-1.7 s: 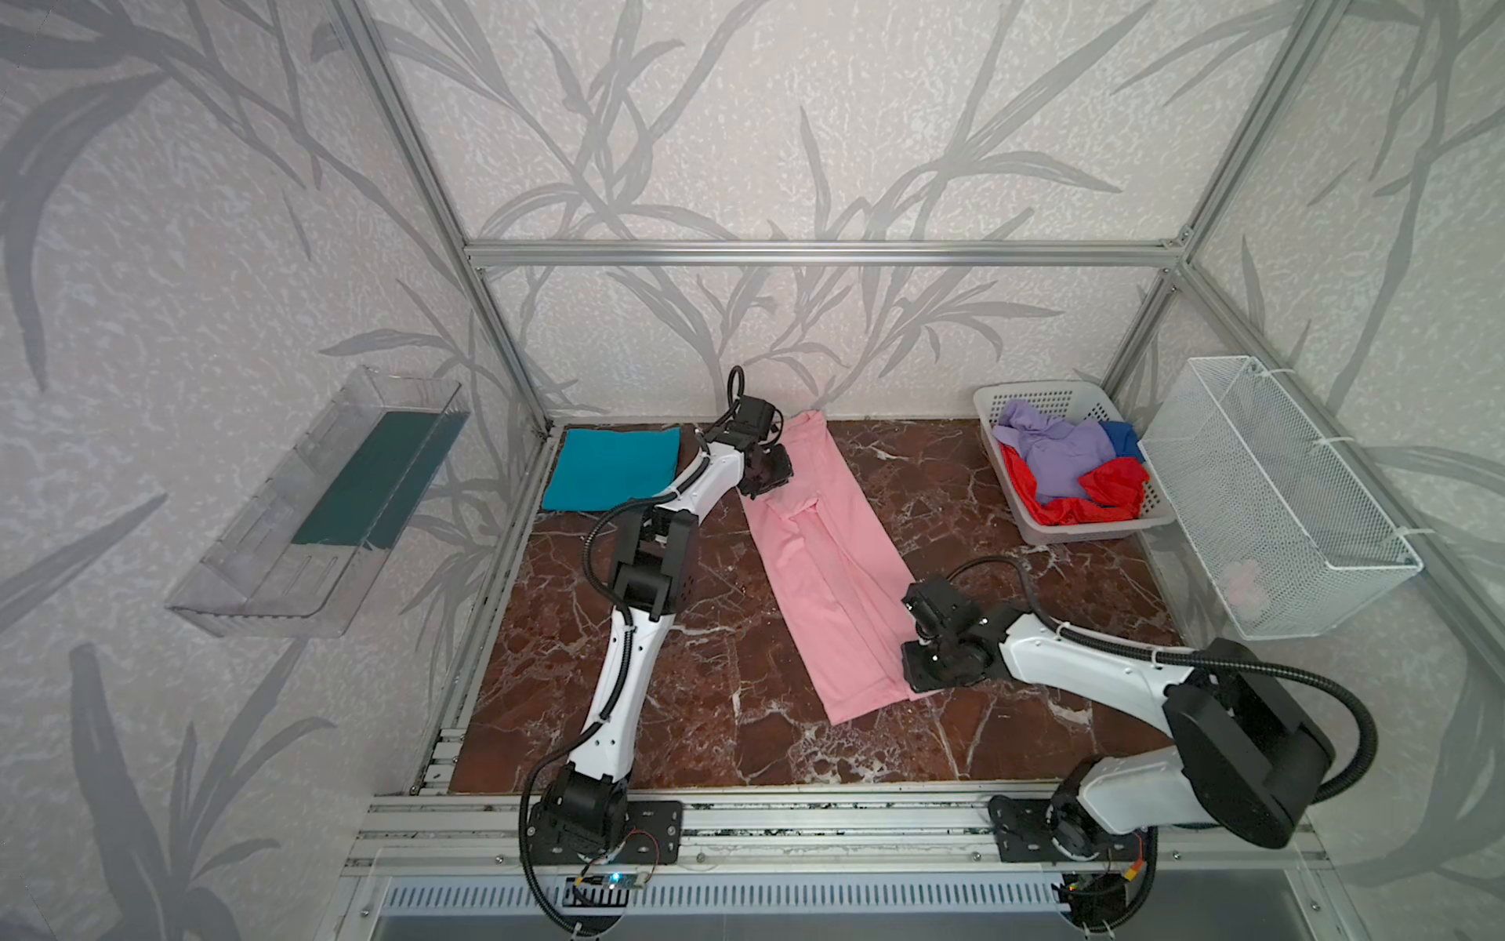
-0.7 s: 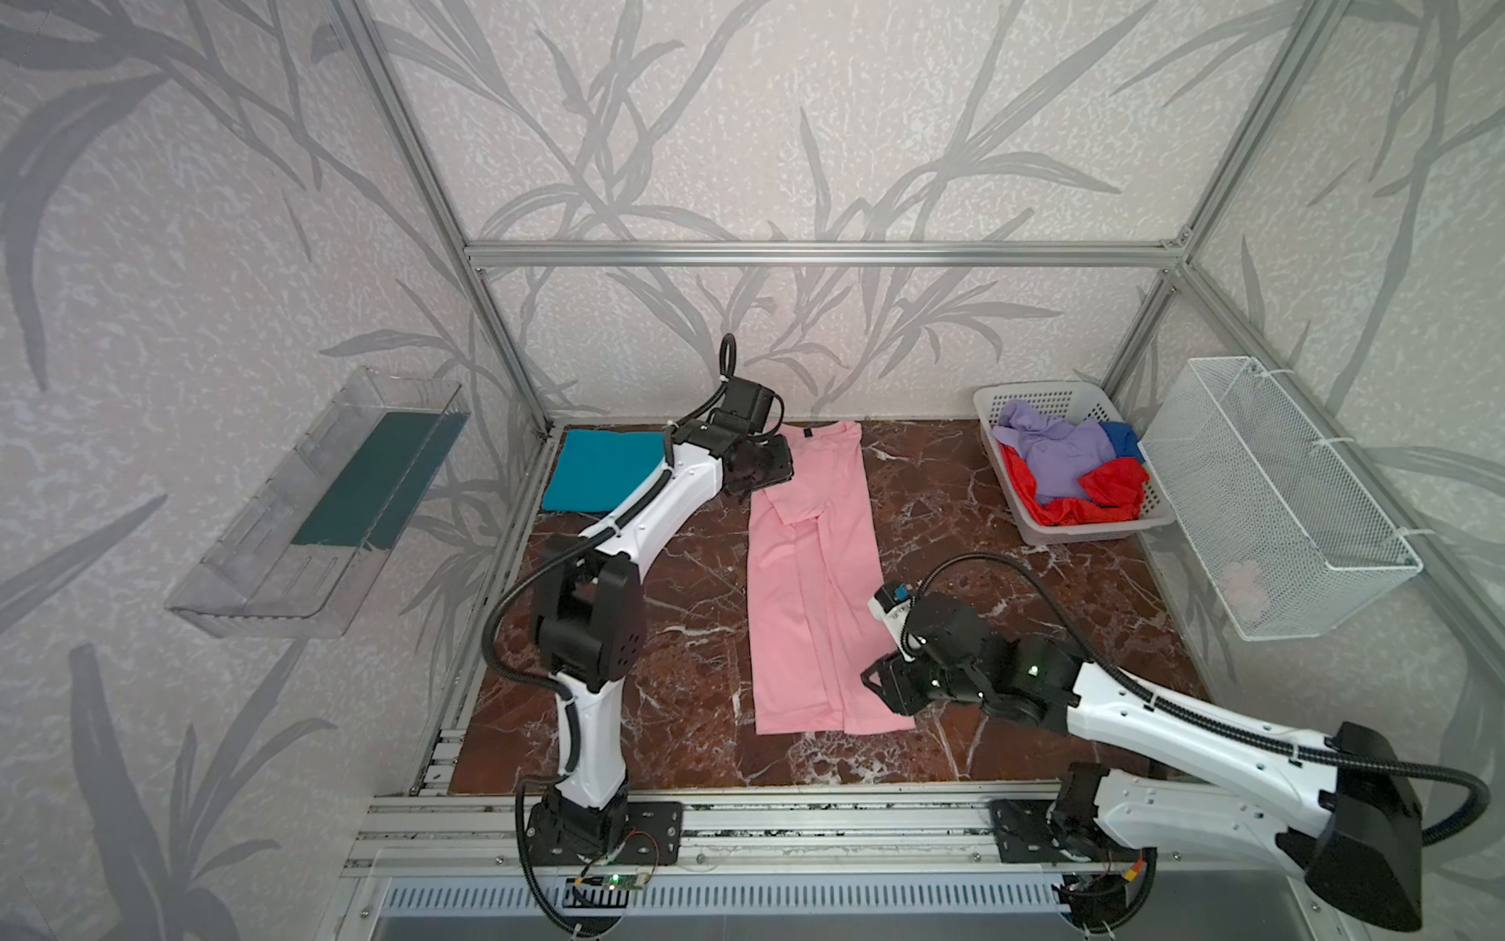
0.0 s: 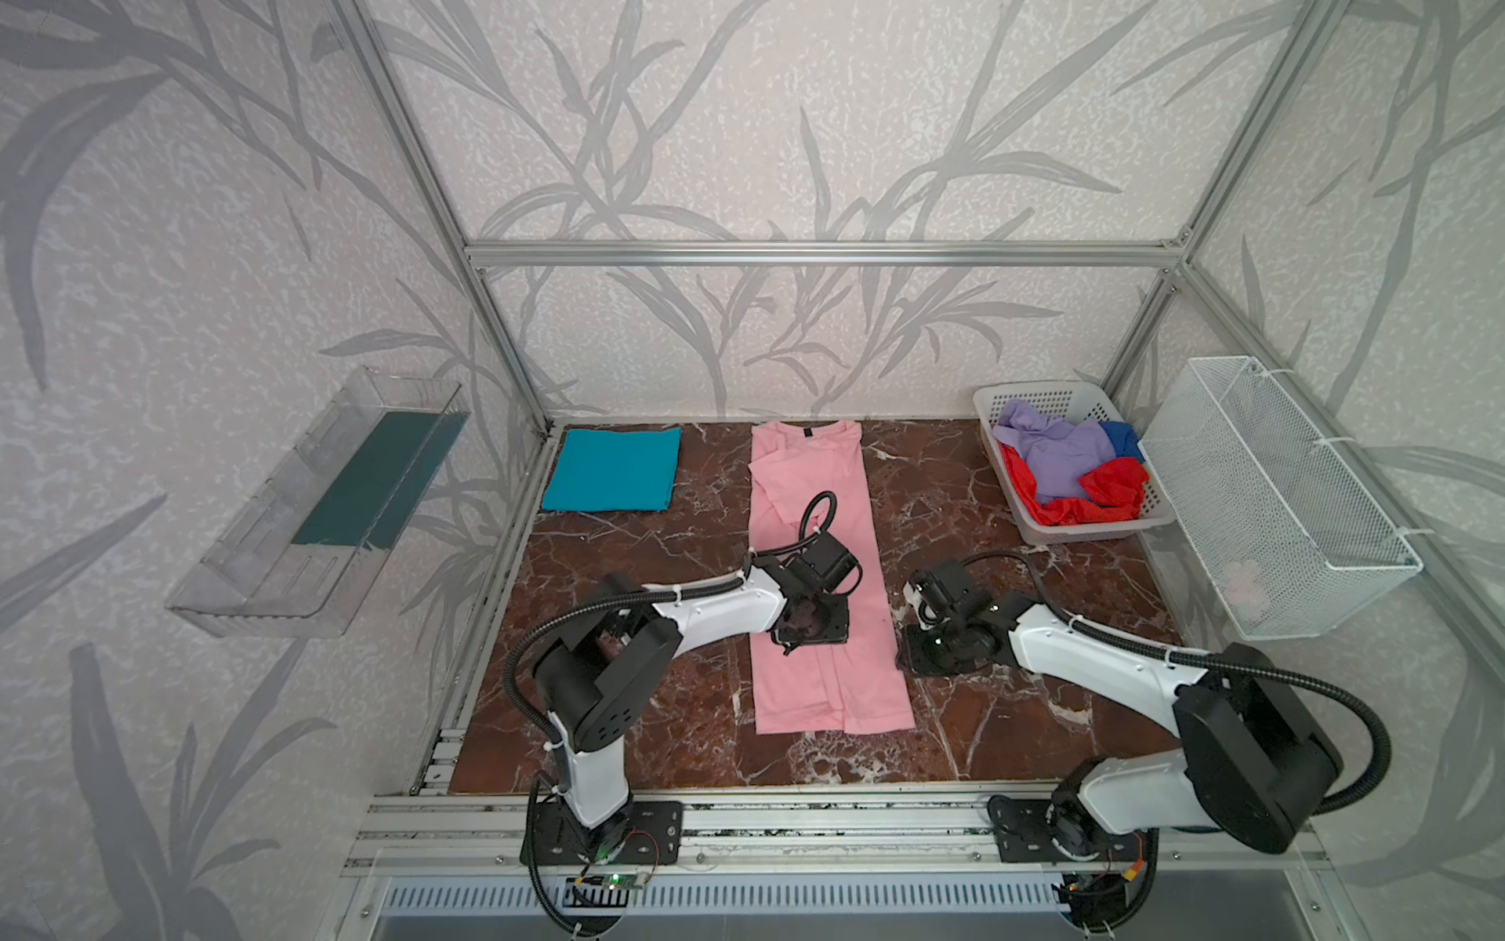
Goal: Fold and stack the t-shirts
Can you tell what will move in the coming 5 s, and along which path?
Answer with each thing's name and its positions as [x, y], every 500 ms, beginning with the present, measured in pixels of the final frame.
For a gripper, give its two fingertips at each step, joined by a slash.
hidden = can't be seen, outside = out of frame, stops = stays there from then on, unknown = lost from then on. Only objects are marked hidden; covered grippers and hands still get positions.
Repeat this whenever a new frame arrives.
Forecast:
robot's left gripper: [818, 632]/[842, 630] [828, 626]/[848, 624] [835, 626]/[835, 626] [822, 630]/[834, 629] [808, 600]/[823, 597] [823, 587]/[837, 583] [822, 582]/[826, 581] [825, 577]/[830, 576] [820, 572]/[821, 571] [804, 582]/[809, 580] [795, 572]/[811, 568]
robot's right gripper: [897, 664]/[913, 664] [889, 657]/[905, 658] [891, 657]/[905, 658] [894, 654]/[905, 656] [889, 631]/[905, 631] [874, 610]/[888, 611] [876, 606]/[888, 606] [875, 604]/[886, 605] [879, 601]/[889, 602] [880, 601]/[889, 602] [902, 626]/[915, 628]

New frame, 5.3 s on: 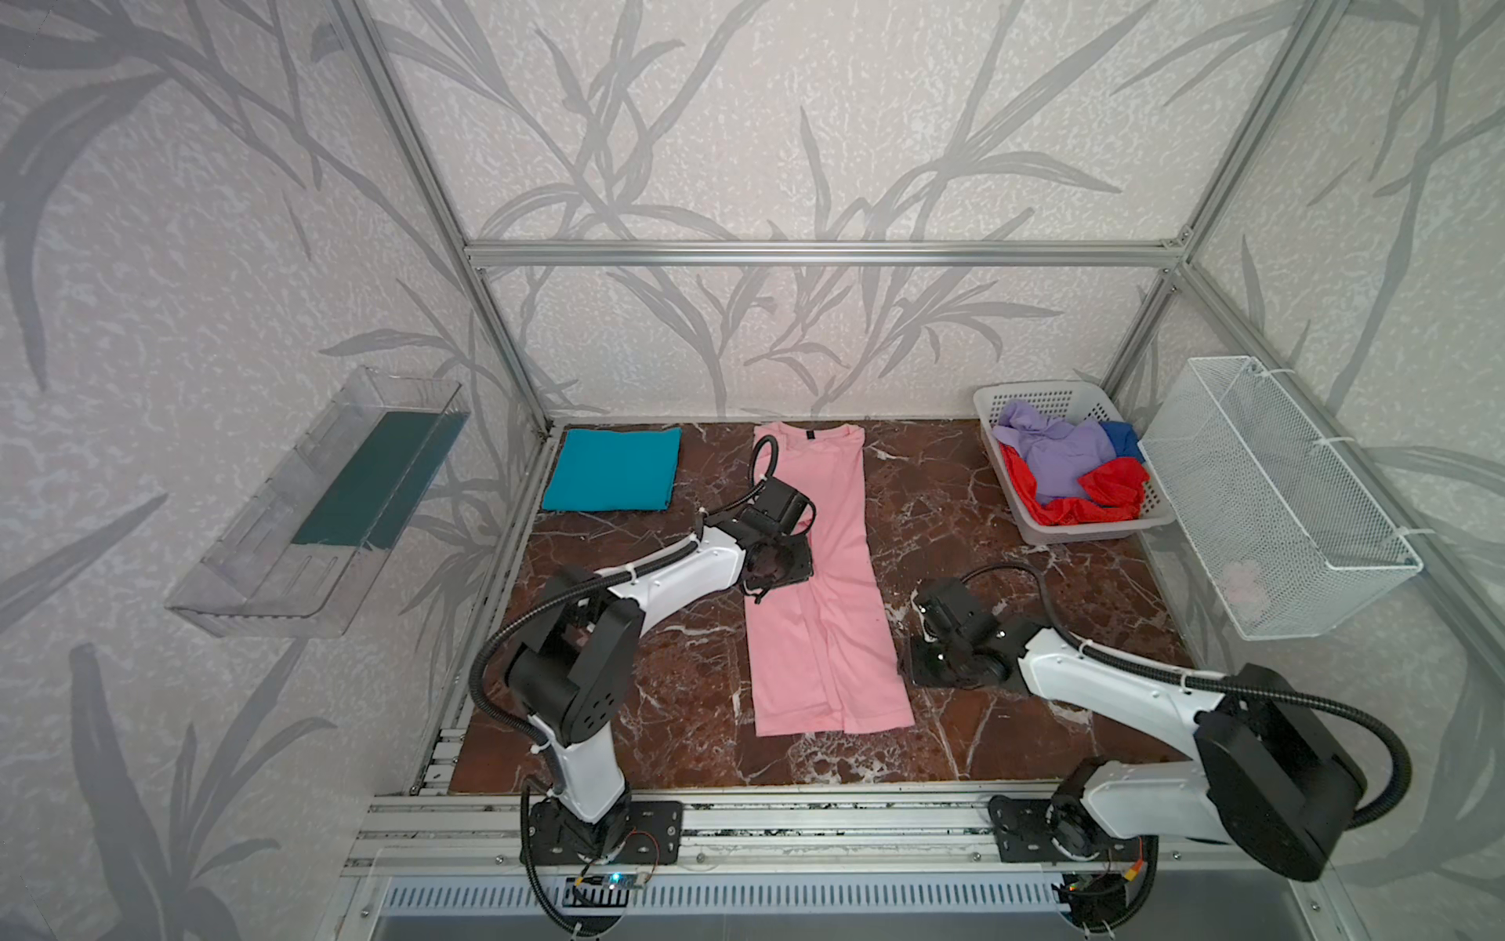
pink t-shirt: [818, 586] [818, 586] [821, 595] [823, 600] [821, 590] [814, 544] [811, 531] [809, 527] stops
robot's left gripper: [789, 573]/[804, 569] [737, 683]/[760, 678] [726, 719]/[758, 709] [778, 711]/[779, 710] [770, 690]/[770, 690] [768, 595]/[768, 595] [763, 560]/[763, 559] [754, 536]/[769, 524] [765, 541]/[765, 540] [782, 602]/[785, 601] [779, 480]/[785, 479]
robot's right gripper: [899, 669]/[918, 670] [902, 716]/[927, 714] [907, 735]/[907, 735] [912, 742]/[913, 742] [906, 699]/[908, 699] [882, 588]/[884, 588] [869, 547]/[871, 547] [860, 531]/[875, 535] [874, 533]/[874, 533] [833, 592]/[833, 592] [821, 494]/[823, 495]

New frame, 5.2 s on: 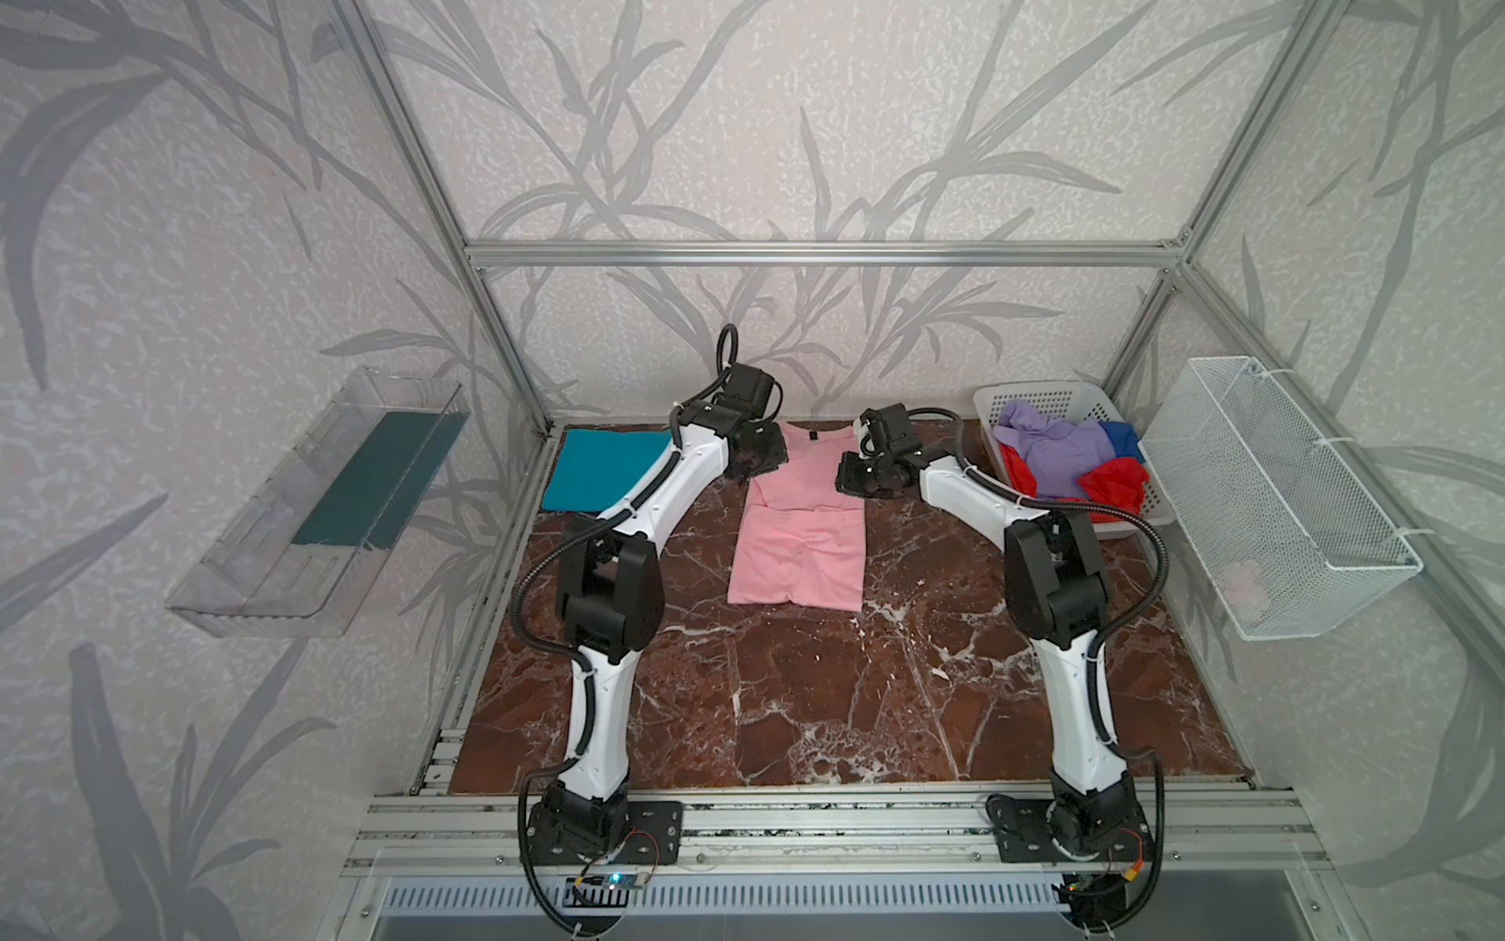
pink t-shirt: [802, 520] [798, 535] [795, 550] [781, 598] [781, 598] [785, 601] [807, 619] [804, 579] [804, 573] [802, 557] [802, 553]
robot's left gripper: [770, 464]/[776, 462] [759, 579]/[765, 576] [740, 645]/[745, 643] [721, 698]/[744, 688] [702, 735]/[731, 717] [731, 720]/[731, 719] [743, 707]/[743, 706] [753, 619]/[753, 618] [740, 544]/[741, 544] [732, 513]/[733, 513] [719, 517]/[734, 505]
robot's right gripper: [833, 482]/[836, 482] [833, 577]/[840, 577] [885, 641]/[893, 642] [890, 687]/[913, 683] [864, 695]/[890, 693] [866, 690]/[867, 690] [890, 718]/[890, 718] [877, 613]/[877, 613] [859, 540]/[860, 540] [846, 510]/[847, 510] [830, 504]/[849, 512]

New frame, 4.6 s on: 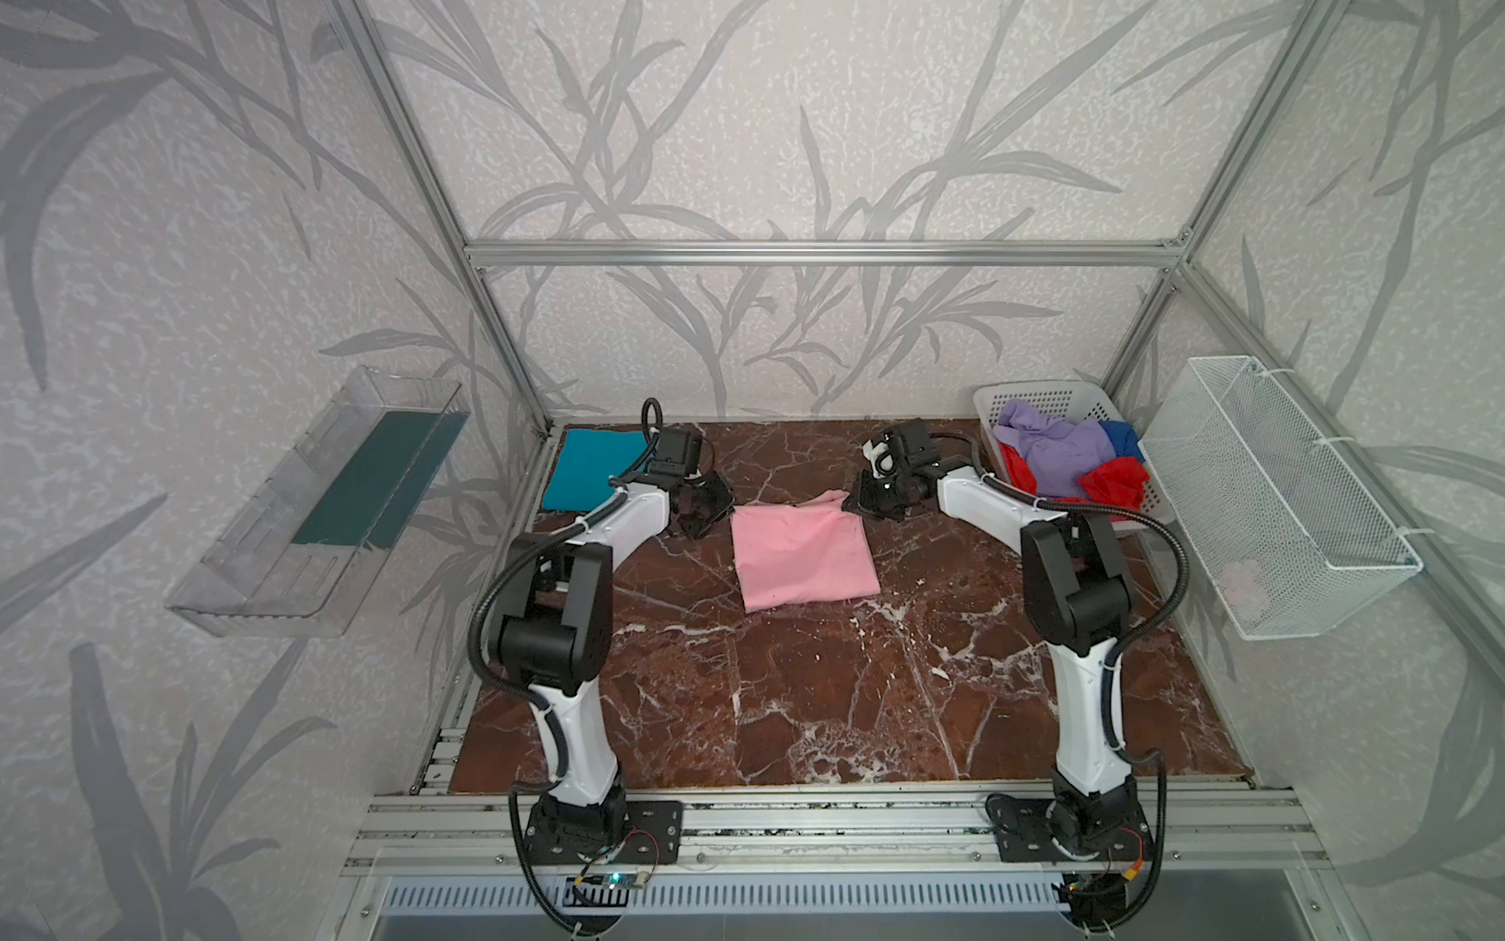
robot's left gripper: [733, 510]/[734, 509] [713, 507]/[729, 495] [777, 551]/[777, 551] [763, 583]/[764, 583] [764, 576]/[765, 576] [757, 607]/[758, 607] [741, 608]/[741, 608] [707, 598]/[708, 598] [710, 602]/[730, 584] [735, 566]/[738, 563] [726, 577]/[742, 562]
robot's right gripper: [843, 506]/[844, 506] [832, 504]/[851, 511] [843, 511]/[843, 511] [822, 525]/[822, 525] [831, 530]/[831, 530] [843, 579]/[843, 579] [851, 576]/[851, 576] [782, 579]/[782, 579] [772, 608]/[772, 608] [760, 605]/[761, 605] [757, 622]/[757, 622]

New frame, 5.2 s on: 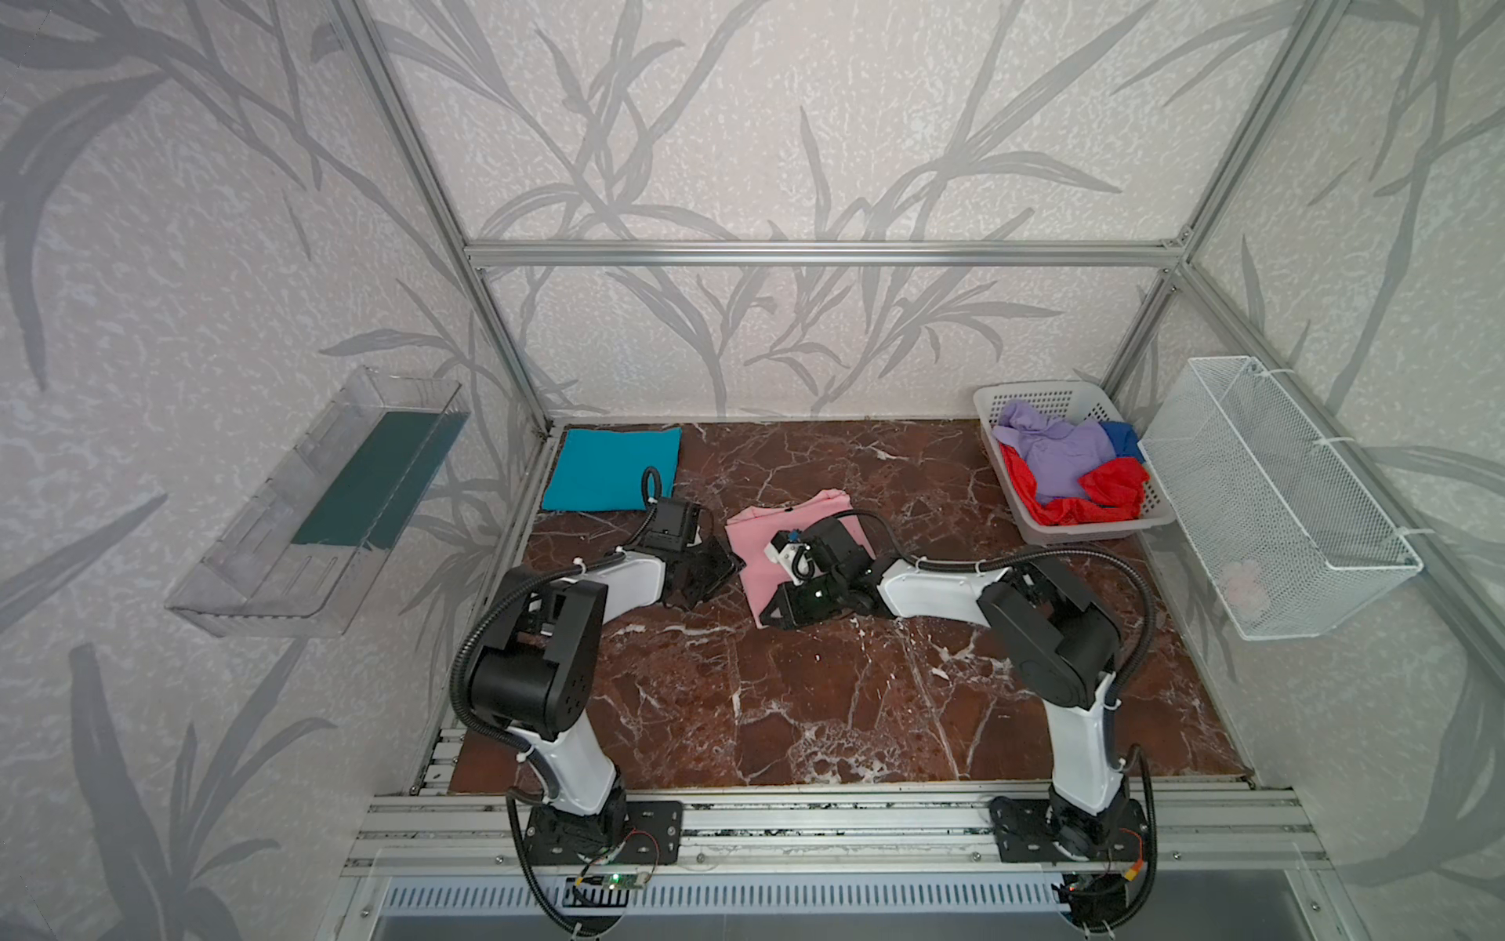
pink t-shirt: [802, 555] [799, 553] [781, 529] [706, 470] [678, 460] [651, 449] [637, 445] [621, 463] stops
robot's left gripper: [730, 580]/[746, 565] [753, 567]/[754, 567] [731, 507]/[731, 507] [678, 430]/[679, 430] [648, 416]/[649, 416] [617, 407]/[618, 407] [603, 400]/[604, 400] [544, 419]/[577, 412] [584, 434]/[614, 429] [621, 476]/[677, 464] [587, 595]/[649, 584]
robot's right gripper: [761, 618]/[761, 618] [805, 576]/[805, 576] [833, 581]/[833, 581] [839, 589]/[839, 589] [831, 604]/[831, 604] [827, 602]/[827, 602] [826, 602]/[826, 602] [825, 603]/[825, 603] [824, 605]/[824, 605] [874, 541]/[900, 533] [959, 575]/[1020, 565]

